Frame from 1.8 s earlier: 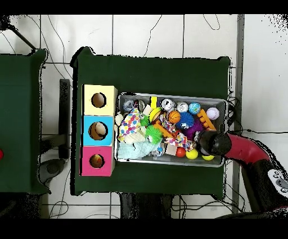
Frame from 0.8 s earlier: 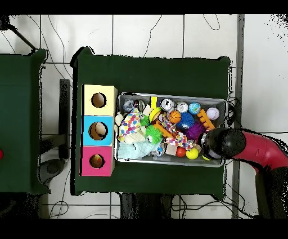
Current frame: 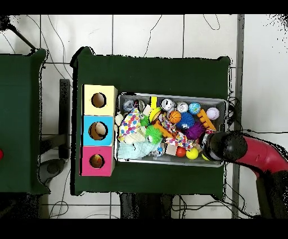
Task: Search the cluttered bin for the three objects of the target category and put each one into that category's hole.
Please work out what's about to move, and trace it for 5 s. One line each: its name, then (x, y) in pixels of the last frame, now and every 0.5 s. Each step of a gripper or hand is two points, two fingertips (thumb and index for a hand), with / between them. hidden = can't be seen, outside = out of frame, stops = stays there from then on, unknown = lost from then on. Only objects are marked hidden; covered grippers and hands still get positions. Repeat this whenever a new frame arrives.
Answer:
gripper: (203, 139)/(211, 143) (203, 132)/(211, 136) (201, 129)/(209, 132) (199, 127)/(207, 131) (191, 127)/(199, 130) (185, 129)/(193, 132) (187, 130)/(191, 132) (190, 130)/(190, 130) (194, 130)/(194, 130) (199, 131)/(199, 131) (200, 131)/(200, 131)

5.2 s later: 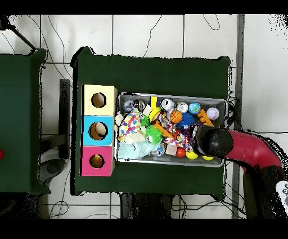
purple spiky ball: (191, 132) (185, 132) (182, 132) (180, 132) (180, 133) (176, 132) (172, 132) stops
yellow cup: hidden hidden hidden hidden (7, 49) (6, 85) (10, 115) (2, 122) (0, 146) hidden (5, 153)
human hand: outside outside outside outside (1, 39)/(4, 46) (0, 76)/(3, 83) (0, 108)/(5, 113) (0, 115)/(1, 121) (0, 139)/(1, 145) (0, 158)/(1, 164) (0, 147)/(2, 152)
gripper: (199, 132)/(199, 132) (194, 137)/(194, 137) (192, 137)/(192, 137) (190, 138)/(190, 138) (189, 139)/(189, 139) (184, 140)/(184, 140) (179, 139)/(179, 139) stops

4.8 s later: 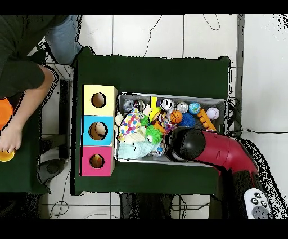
purple spiky ball: (172, 132) (173, 132) (174, 133) (180, 135) (192, 139) (199, 141) (199, 134) (198, 129) stops
yellow cup: (4, 152) (8, 155) (5, 154) (0, 152) hidden hidden hidden (0, 141) (0, 141) (1, 143) (2, 143)
human hand: (0, 146)/(1, 152) (1, 148)/(4, 154) (1, 147)/(3, 154) (0, 142)/(1, 149) (0, 137)/(0, 143) (0, 135)/(0, 141) (0, 134)/(0, 140) (0, 134)/(0, 140) (0, 135)/(1, 140) stops
gripper: (180, 141)/(180, 141) (180, 141)/(180, 141) (181, 141)/(181, 141) (185, 142)/(185, 142) (199, 146)/(199, 146) (210, 149)/(210, 149) (208, 148)/(211, 150) (205, 144)/(214, 150) (206, 135)/(215, 140) (207, 124)/(215, 128) (199, 117)/(208, 121)

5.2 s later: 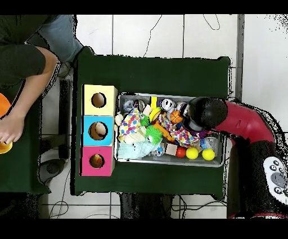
yellow cup: (3, 144) (4, 150) (10, 161) (1, 159) (1, 169) hidden hidden hidden hidden hidden hidden
purple bowl: hidden hidden (0, 157) (2, 158) (4, 162) stops
human hand: (0, 137)/(1, 143) (0, 143)/(1, 149) (2, 154)/(5, 160) (0, 153)/(1, 159) (0, 163)/(1, 169) outside outside outside outside outside (0, 122)/(0, 128)
gripper: (189, 114)/(198, 118) (181, 110)/(190, 113) (180, 110)/(189, 114) (170, 117)/(179, 120) (157, 127)/(166, 130) (147, 131)/(157, 134) (141, 135)/(150, 137) (140, 136)/(149, 138) (136, 136)/(145, 138) (131, 137)/(140, 138) (131, 136)/(140, 138)

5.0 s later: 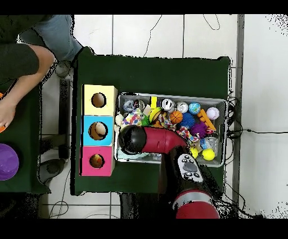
cream cloth: (130, 132) (130, 132) (130, 131) (133, 131) (148, 134) (159, 136) (167, 140) (177, 145) (180, 145) (185, 141) (191, 136)
light blue cloth: (137, 149) (137, 149) (137, 148) (137, 148) (142, 148) (150, 150) (158, 153) (171, 157) (177, 157) (181, 154) (188, 149)
polka-dot cloth: (132, 121) (133, 121) (133, 120) (138, 111) (134, 106) stops
human hand: (0, 122)/(0, 128) (0, 121)/(2, 132) (1, 124)/(6, 136) outside outside outside outside outside outside outside outside
gripper: (131, 136)/(140, 138) (131, 135)/(139, 136) (136, 134)/(136, 135) (144, 136)/(145, 136) (158, 141)/(158, 142) (169, 145)/(169, 145) (180, 151)/(181, 151) (189, 157)/(189, 157) (193, 156)/(194, 156) (199, 151)/(199, 151) (208, 143)/(208, 144)

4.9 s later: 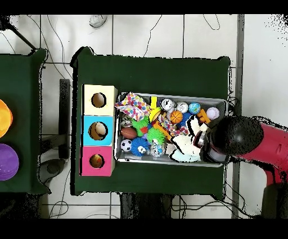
cream cloth: (189, 138) (194, 131) (200, 134) (203, 135) (200, 133) (195, 131) (195, 128) (198, 124) (198, 123) (199, 121) (192, 115)
light blue cloth: (186, 151) (192, 144) (196, 147) (199, 147) (197, 147) (193, 145) (193, 142) (195, 140) (195, 140) (196, 140) (193, 139)
gripper: (205, 147)/(205, 147) (210, 138)/(211, 138) (214, 141)/(214, 141) (218, 143)/(218, 143) (216, 141)/(217, 141) (211, 139)/(211, 139) (210, 136)/(211, 136) (213, 132)/(213, 132) (213, 130)/(214, 131) (214, 129)/(214, 129) (211, 122)/(221, 126)

